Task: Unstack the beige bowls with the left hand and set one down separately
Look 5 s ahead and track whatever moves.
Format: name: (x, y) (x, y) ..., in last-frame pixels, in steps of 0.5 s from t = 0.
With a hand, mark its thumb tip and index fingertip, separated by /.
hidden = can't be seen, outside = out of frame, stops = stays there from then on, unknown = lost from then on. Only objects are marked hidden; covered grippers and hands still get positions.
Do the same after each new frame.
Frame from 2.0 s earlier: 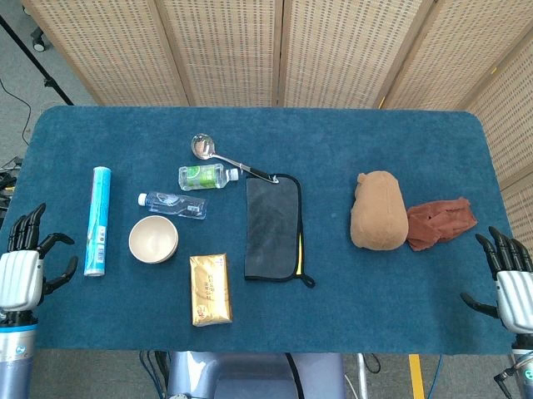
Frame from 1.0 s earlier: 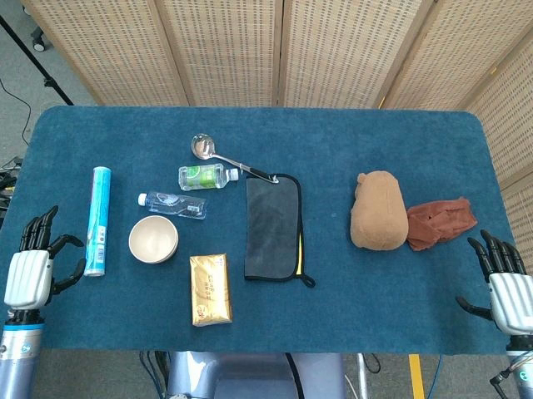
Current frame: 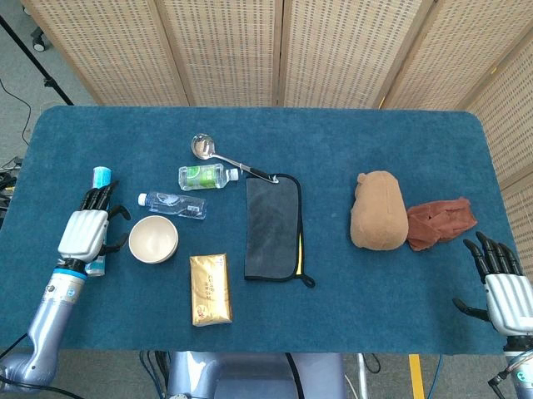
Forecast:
left robot hand: (127, 234)/(129, 219) (145, 250)/(149, 235) (149, 264)/(153, 248) (145, 270)/(149, 253) (142, 269)/(145, 253) (139, 268)/(143, 252) (140, 266)/(143, 251) (142, 264)/(145, 249) (142, 262)/(145, 248) (142, 261)/(145, 249) (142, 261)/(143, 254)

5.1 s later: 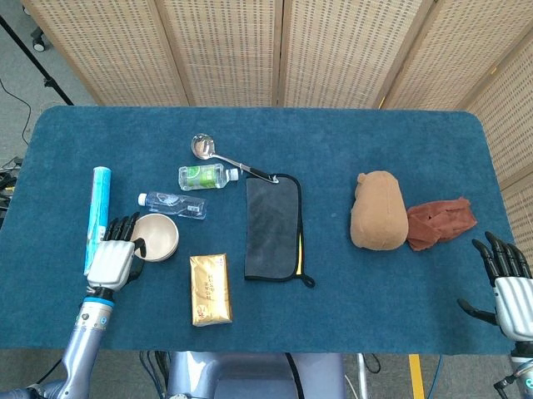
beige bowl: (154, 237) (152, 229) (152, 218) (142, 214) (132, 205) (125, 189) (118, 173) (122, 160) (130, 158) (130, 164) (129, 167)
left robot hand: (142, 261)/(143, 255) (142, 253)/(142, 249) (141, 243)/(142, 238) (132, 239)/(133, 235) (124, 231)/(124, 227) (118, 215)/(118, 210) (111, 198)/(112, 194) (115, 184)/(116, 180) (123, 180)/(124, 176) (123, 185)/(124, 181) (123, 189)/(123, 170)

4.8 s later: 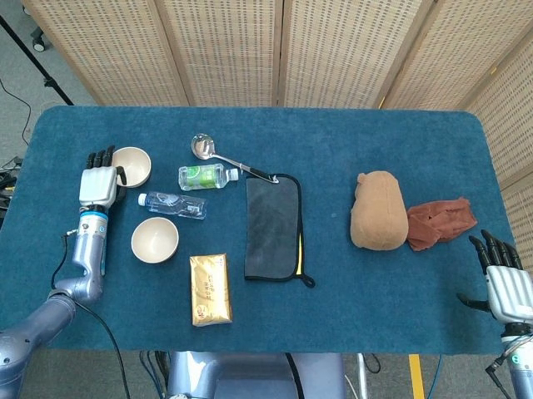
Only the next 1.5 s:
left robot hand: (124, 188)/(124, 184) (122, 190)/(121, 154) (112, 195)/(107, 155) (72, 254)/(56, 212)

